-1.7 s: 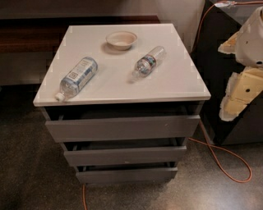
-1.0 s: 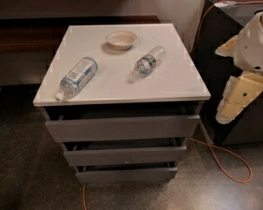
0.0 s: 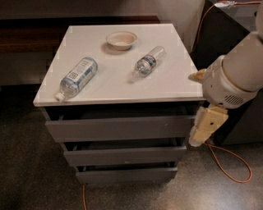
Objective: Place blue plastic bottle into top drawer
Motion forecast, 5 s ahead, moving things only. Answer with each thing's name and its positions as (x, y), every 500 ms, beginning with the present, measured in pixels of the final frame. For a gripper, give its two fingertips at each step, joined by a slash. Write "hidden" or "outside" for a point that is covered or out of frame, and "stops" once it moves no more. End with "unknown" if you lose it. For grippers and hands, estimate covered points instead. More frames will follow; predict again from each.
robot gripper: (189, 77)/(193, 145) (182, 87)/(185, 152) (176, 93)/(180, 155) (170, 95)/(177, 156) (161, 100)/(170, 159) (152, 106)/(161, 163) (143, 112)/(152, 168) (138, 115)/(146, 167) (136, 113)/(143, 162) (136, 112)/(141, 157) (136, 113)/(138, 151)

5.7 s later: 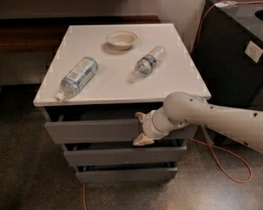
gray drawer: (123, 123) (123, 125) (123, 126) (123, 127) (123, 129) (123, 131) (122, 137) (122, 138) (122, 139) stops
robot gripper: (135, 115)/(134, 144) (135, 119)/(135, 136) (134, 121)/(135, 134) (134, 123)/(135, 135) (134, 126)/(135, 137) (134, 130)/(134, 139) (133, 142)/(134, 151) (133, 144)/(133, 152) (132, 148)/(132, 155) (131, 152)/(131, 155) (133, 150)/(134, 154)

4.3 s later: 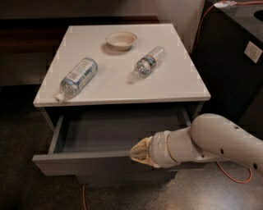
gray drawer: (123, 141) (123, 141) (123, 141) (123, 141) (123, 141) (123, 141) (123, 141) (123, 142) (123, 144) (123, 147) (123, 149)
robot gripper: (130, 153)/(131, 156) (132, 151)/(133, 154) (134, 144)/(134, 148) (133, 138)/(133, 141) (129, 137)/(129, 140) (125, 139)/(126, 142) (122, 141)/(123, 144) (122, 144)/(123, 148) (123, 149)/(124, 152) (124, 154)/(125, 157) (123, 160)/(125, 163)

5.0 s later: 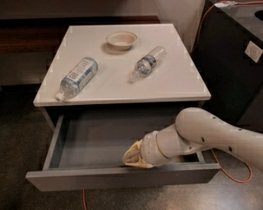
gray drawer: (123, 149) (123, 151) (123, 152) (123, 154) (123, 155) stops
robot gripper: (123, 160)/(125, 163) (121, 163)/(123, 166) (120, 165)/(121, 169) (118, 168)/(120, 172) (119, 168)/(120, 172) (119, 167)/(121, 171) (120, 167)/(122, 170) (124, 141)/(125, 144) (125, 123)/(127, 127) (125, 105)/(127, 108) (123, 84)/(125, 88)

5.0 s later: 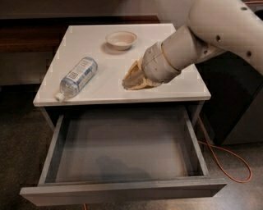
blue-labeled plastic bottle: (78, 78) (78, 78) (78, 78) (78, 78) (78, 78) (78, 78) (78, 78) (78, 78) (75, 78) (71, 76) (67, 77)
robot gripper: (123, 84)/(125, 88) (107, 71)/(110, 75) (93, 61)/(107, 75) (79, 53)/(109, 81) (66, 44)/(111, 88) (61, 47)/(107, 86) (57, 52)/(103, 83) (57, 60)/(97, 83) (62, 66)/(89, 82) (65, 68)/(84, 79) (60, 68)/(81, 80)

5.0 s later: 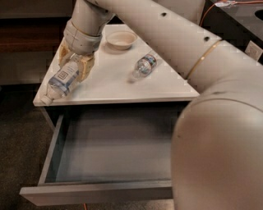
blue-labeled plastic bottle: (67, 77) (60, 85) (60, 91) (64, 97) (68, 103) (79, 114) (88, 132) (98, 148) (112, 155) (125, 159) (132, 161)
robot gripper: (60, 68)/(81, 80) (53, 73)/(76, 88) (53, 78)/(77, 95) (58, 83)/(80, 101) (62, 89)/(83, 107) (75, 100)/(94, 121) (86, 117)/(101, 140) (97, 134)/(111, 158) (112, 143)/(123, 166) (126, 146)/(134, 170) (133, 149)/(139, 171)

